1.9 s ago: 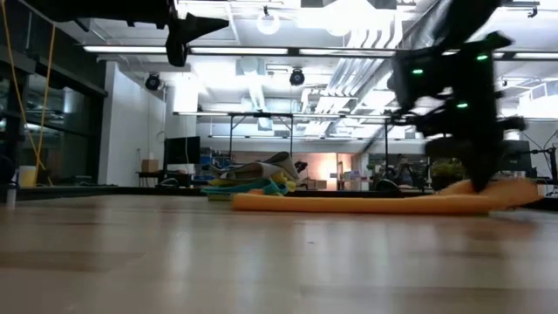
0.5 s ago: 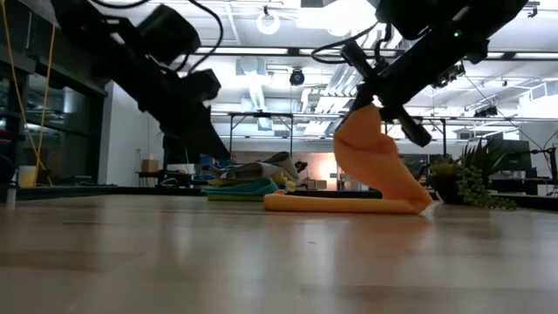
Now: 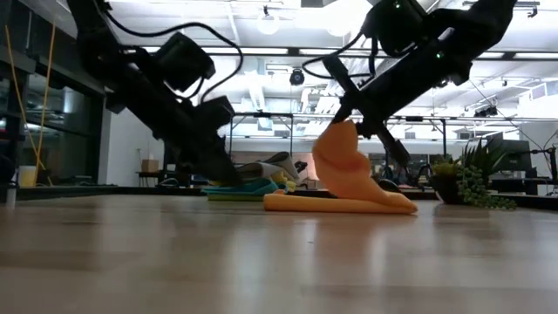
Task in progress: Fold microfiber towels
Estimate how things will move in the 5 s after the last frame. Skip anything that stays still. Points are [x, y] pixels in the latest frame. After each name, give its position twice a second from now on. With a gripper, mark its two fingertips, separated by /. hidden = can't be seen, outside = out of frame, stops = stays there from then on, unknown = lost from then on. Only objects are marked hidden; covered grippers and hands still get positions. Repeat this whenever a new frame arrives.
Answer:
orange towel: [345, 181] [339, 187] [336, 197] [336, 197] [336, 197] [336, 197] [326, 193] [280, 175] [245, 157] [250, 142] [258, 148]
robot's left gripper: [241, 186]/[241, 186] [247, 193]/[247, 193] [247, 193]/[247, 193] [229, 128]/[229, 128] outside outside outside outside outside outside outside
robot's right gripper: [317, 144]/[317, 144] [316, 155]/[318, 158] [296, 114]/[306, 138] [344, 123]/[362, 142] [385, 169]/[409, 180] [369, 200]/[394, 211] [373, 204]/[374, 204] [313, 154]/[313, 155] [247, 114]/[247, 114] [268, 112]/[268, 112] [274, 134]/[274, 134]

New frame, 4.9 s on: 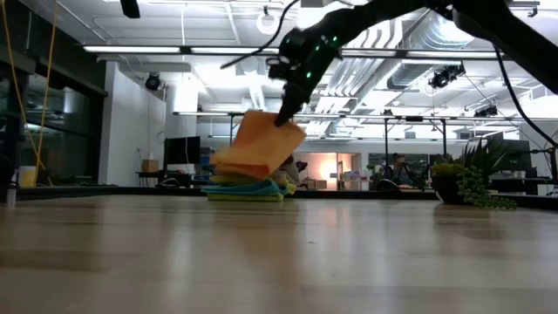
orange towel: [258, 146] [257, 159] [256, 170] stops
robot's left gripper: outside outside outside outside outside outside outside outside [199, 18]/[199, 18] [258, 98]/[258, 98] [273, 146]/[273, 146]
robot's right gripper: [275, 125]/[275, 125] [276, 145]/[276, 145] [271, 143]/[274, 141] [270, 136]/[279, 141] [263, 148]/[263, 148] [260, 165]/[260, 165] [257, 171]/[257, 171] [270, 180]/[270, 180] [283, 117]/[283, 117] [311, 54]/[311, 54] [335, 34]/[335, 34]

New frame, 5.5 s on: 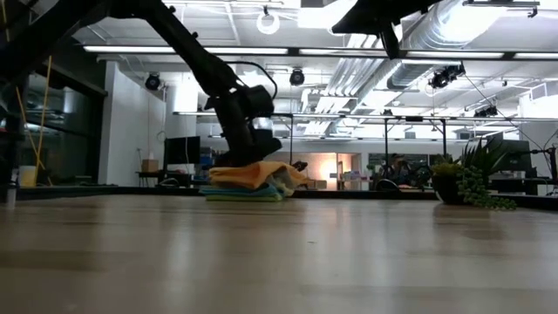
orange towel: [257, 174] [239, 171] [264, 164] [269, 163] [269, 163] [269, 163] [269, 163] [269, 163] [274, 165] [282, 168] [280, 167]
grey towel: [260, 179] [242, 177] [268, 174] [275, 176] [275, 176] [275, 176] [275, 176] [275, 176] [279, 178] [284, 181] [277, 180]
yellow towel: [252, 185] [235, 186] [258, 186] [261, 187] [260, 188] [260, 188] [260, 188] [260, 188] [264, 189] [270, 190] [269, 188]
blue towel: [242, 191] [219, 192] [240, 196] [240, 198] [239, 198] [239, 198] [239, 198] [239, 198] [245, 199] [252, 200] [260, 198]
green towel: [243, 197] [222, 200] [242, 207] [242, 209] [241, 209] [241, 209] [241, 209] [241, 209] [246, 210] [254, 211] [264, 212]
robot's left gripper: [258, 187]/[258, 187] [234, 199]/[234, 199] [275, 200]/[275, 200] [275, 164]/[275, 164] [232, 74]/[232, 74] [165, 124]/[169, 120] [172, 169]/[193, 144] [201, 186]/[225, 155] [206, 209]/[233, 174] [214, 207]/[240, 167] [211, 199]/[237, 155]
robot's right gripper: [331, 31]/[331, 31] [331, 31]/[331, 31] [331, 31]/[331, 31] [331, 31]/[331, 31] [331, 31]/[331, 31] [331, 31]/[331, 31] [331, 31]/[331, 31] [331, 31]/[331, 32] [331, 31]/[331, 31] [431, 112]/[431, 112] [362, 191]/[362, 191]

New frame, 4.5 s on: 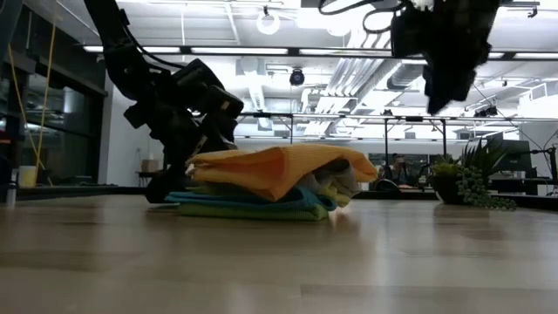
orange towel: [282, 168] [280, 167] [279, 166] [278, 164] [277, 164] [276, 160] [262, 118] [217, 23] [125, 22] [24, 30] hidden
grey towel: [284, 181] [277, 180] [270, 180] [265, 177] [263, 177] [266, 173] [255, 133] [195, 35] [99, 32] hidden hidden
yellow towel: [270, 190] [269, 188] [268, 186] [263, 185] [262, 184] [263, 181] [248, 140] [179, 41] [81, 41] hidden hidden
blue towel: [252, 200] [260, 198] [269, 197] [265, 197] [264, 197] [268, 194] [242, 153] [164, 46] [58, 43] hidden hidden
green towel: [254, 211] [264, 212] [275, 212] [272, 212] [273, 212] [276, 210] [241, 164] [149, 58] [51, 58] hidden hidden
robot's left gripper: [214, 207]/[240, 167] [211, 199]/[237, 155] [229, 200]/[257, 154] [234, 212]/[265, 168] [249, 214]/[277, 173] [268, 186]/[272, 180] [249, 128]/[251, 123] [164, 20]/[165, 12] outside outside outside
robot's right gripper: [431, 112]/[431, 112] [362, 191]/[362, 191] [340, 194]/[340, 194] [329, 203]/[329, 203] [327, 201]/[327, 201] [330, 197]/[330, 197] [381, 162]/[381, 162] [422, 170]/[422, 170] [415, 164]/[415, 164] stops

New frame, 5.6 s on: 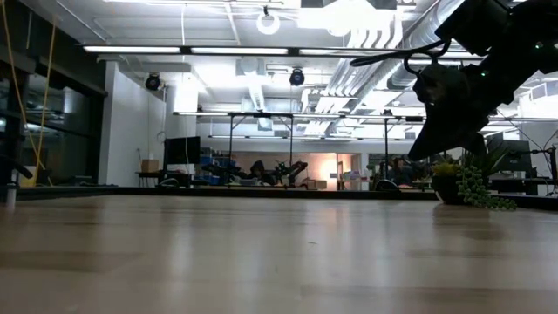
orange towel: hidden hidden hidden hidden hidden hidden [26, 140] [24, 147] [22, 155] [23, 151] [23, 145]

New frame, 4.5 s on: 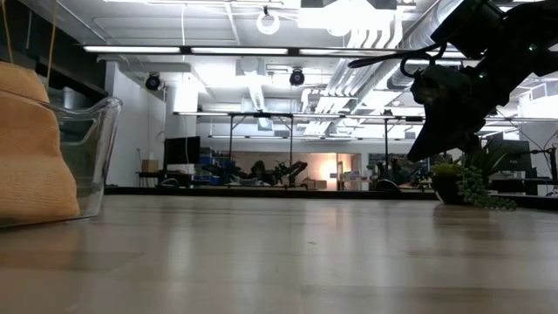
robot's left gripper: outside outside outside outside outside outside outside outside outside [160, 40]/[160, 40] [145, 72]/[145, 72]
robot's right gripper: [409, 160]/[409, 160] [409, 160]/[409, 160] [408, 160]/[408, 160] [408, 160]/[408, 160] [406, 161]/[406, 161] [406, 161]/[406, 161] [401, 156]/[401, 156] [370, 106]/[370, 106] [362, 82]/[362, 82] [369, 50]/[369, 50] [370, 48]/[370, 48]

